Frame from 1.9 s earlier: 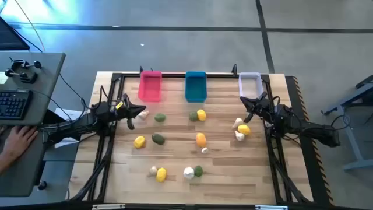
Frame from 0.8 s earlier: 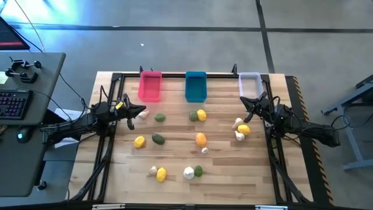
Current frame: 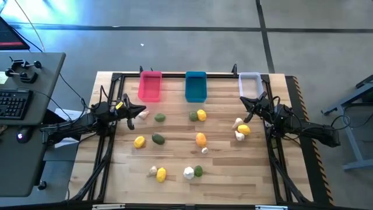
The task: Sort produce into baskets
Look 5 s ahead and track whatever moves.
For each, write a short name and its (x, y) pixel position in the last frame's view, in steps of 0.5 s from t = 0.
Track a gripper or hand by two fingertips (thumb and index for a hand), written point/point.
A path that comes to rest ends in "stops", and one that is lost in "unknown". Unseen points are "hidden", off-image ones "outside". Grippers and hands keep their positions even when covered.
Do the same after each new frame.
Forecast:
robot's left gripper: (146, 107)/(146, 107) (145, 106)/(145, 106) (145, 105)/(145, 105) (151, 110)/(151, 110) (166, 108)/(166, 108) (183, 108)/(183, 108) (193, 106)/(194, 109) (195, 110)/(196, 117) (207, 112)/(204, 121) (204, 108)/(200, 117) (204, 111)/(200, 120)

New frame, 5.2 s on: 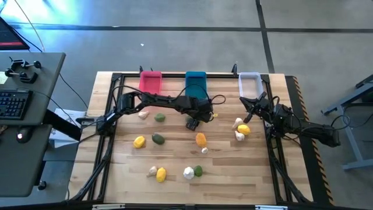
robot's left gripper: (203, 113)/(199, 122) (203, 115)/(202, 122) (207, 91)/(209, 98) (194, 72)/(198, 76) (179, 68)/(184, 71) (181, 68)/(186, 71) (181, 66)/(185, 68) (163, 73)/(168, 74) (186, 82)/(190, 84) (196, 91)/(199, 95) (195, 89)/(198, 92)

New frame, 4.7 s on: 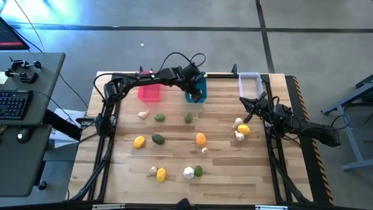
yellow mango: hidden hidden (194, 88) (195, 90) (196, 91) (196, 93) hidden hidden (198, 96) hidden (198, 96)
robot's left gripper: (197, 91)/(200, 95) (195, 89)/(198, 92) (196, 85)/(199, 90) (197, 89)/(200, 93) (197, 90)/(200, 95) (197, 90)/(200, 96) (199, 86)/(202, 91) (212, 81)/(212, 81) (224, 88)/(224, 88) (224, 106)/(224, 106) (218, 111)/(218, 111)

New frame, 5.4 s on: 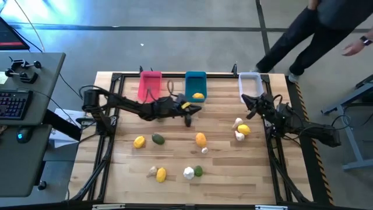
white garlic bulb: (238, 122) (238, 122) (238, 122) (238, 122) (238, 122) hidden (228, 119) hidden hidden hidden hidden
hand (passer-by) on the right: (344, 49)/(342, 55) (338, 33)/(338, 39) (312, 22)/(315, 27) (286, 13)/(288, 16) outside outside outside outside outside outside outside
robot's left gripper: (201, 108)/(201, 108) (183, 100)/(183, 100) (178, 98)/(178, 98) (178, 100)/(178, 100) stops
robot's right gripper: (242, 95)/(242, 95) (240, 103)/(240, 102) (240, 121)/(244, 116) (238, 125)/(242, 118) (236, 126)/(241, 120) (233, 127)/(236, 124) (230, 104)/(234, 102) (251, 91)/(256, 90) (252, 91)/(257, 91) (249, 86)/(253, 89) (247, 87)/(249, 91)

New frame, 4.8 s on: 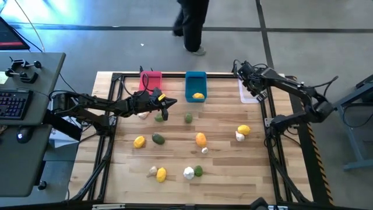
robot's left gripper: (177, 101)/(177, 101) (177, 101)/(177, 101) (177, 101)/(177, 101) (177, 101)/(177, 101) (177, 101)/(177, 101) (177, 101)/(177, 101) (177, 101)/(177, 101) (178, 104)/(178, 104) (178, 106)/(178, 106) stops
robot's right gripper: (248, 87)/(251, 91) (244, 87)/(246, 91) (247, 89)/(250, 93) (245, 89)/(252, 94) (247, 86)/(251, 88) (238, 88)/(239, 88) (217, 102)/(217, 102) (214, 110)/(214, 110) (211, 106)/(211, 106) (210, 114)/(212, 112) (213, 128)/(218, 124)

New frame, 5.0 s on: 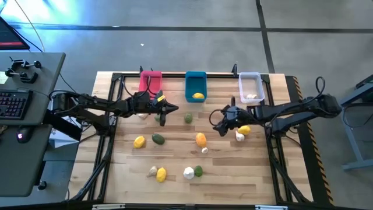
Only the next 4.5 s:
orange mango: (200, 139) (200, 139) (200, 139) (200, 137) (197, 126) (196, 101) (197, 78) (197, 75) stops
hand (operator) on the right: outside outside outside outside outside outside (216, 198)/(220, 193) (215, 196)/(219, 190) (213, 193)/(216, 187) (212, 192)/(215, 186)
robot's right gripper: (213, 128)/(218, 124) (218, 129)/(226, 125) (203, 136)/(212, 131) (197, 139)/(207, 135) (195, 139)/(202, 136) (194, 103)/(199, 100) (197, 76)/(200, 71) (197, 81)/(199, 76) (196, 81)/(198, 76) (195, 81)/(196, 76)

